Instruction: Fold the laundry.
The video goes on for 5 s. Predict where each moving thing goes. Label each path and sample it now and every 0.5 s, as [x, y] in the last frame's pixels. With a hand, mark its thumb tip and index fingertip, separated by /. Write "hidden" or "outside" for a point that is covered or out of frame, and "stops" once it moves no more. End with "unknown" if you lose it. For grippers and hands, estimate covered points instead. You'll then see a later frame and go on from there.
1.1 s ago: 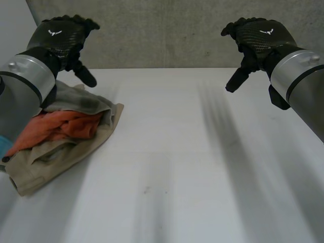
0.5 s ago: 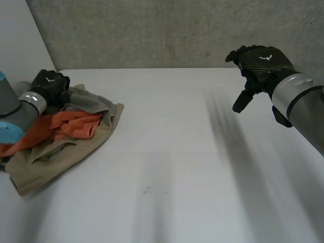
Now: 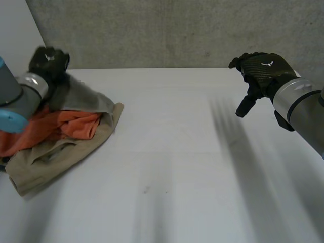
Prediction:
gray towel: [68, 96] [165, 110] [193, 158] [194, 157] [194, 156] [195, 154] [196, 154] [196, 154] [198, 151] [200, 149] [198, 153]
orange towel: [47, 128] [47, 125] [47, 125] [48, 124] [49, 124] [50, 123] [17, 110] [9, 104] [23, 113] stops
khaki shorts: [57, 139] [57, 139] [57, 139] [57, 135] [57, 132] [57, 128] [45, 120] [39, 120] [48, 128] stops
left robot hand: [63, 81]/[67, 62] [183, 95]/[195, 66] [134, 130]/[151, 86] [116, 134]/[131, 98] [99, 139]/[110, 110] [81, 143]/[90, 123] [37, 111]/[44, 94] [26, 100]/[32, 78] [78, 124]/[88, 81] [143, 172]/[164, 135] [135, 144]/[149, 116]
right robot hand: [239, 114]/[230, 66] [246, 108]/[238, 60] [256, 130]/[236, 84] [255, 138]/[238, 101] [255, 146]/[240, 118] [254, 154]/[242, 135] [256, 151]/[244, 131] [257, 149]/[245, 128] [260, 144]/[247, 122] [264, 144]/[249, 118] [264, 175]/[233, 140]

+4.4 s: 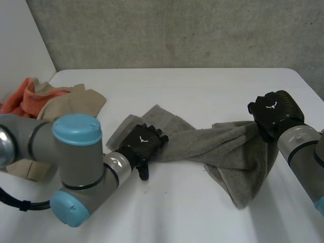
gray towel: [200, 148] [198, 152] [197, 156] [200, 157] [201, 151] [164, 66] [165, 75] [178, 114] [188, 135] [192, 132] [192, 132]
left robot hand: [145, 178]/[167, 139] [137, 150]/[152, 119] [129, 122]/[137, 100] [126, 123]/[133, 101] [123, 109]/[129, 87] [102, 47]/[107, 27] [105, 73]/[111, 51] [114, 124]/[124, 98] [113, 160]/[123, 127] [109, 168]/[116, 129] [123, 164]/[128, 136]
right robot hand: [264, 137]/[252, 113] [264, 169]/[236, 136] [263, 201]/[220, 158] [250, 169]/[220, 133] [245, 143]/[228, 124] [257, 68]/[246, 48] [254, 84]/[241, 65] [246, 125]/[230, 109] [259, 151]/[242, 134] [288, 154]/[272, 134] [292, 156]/[277, 135]

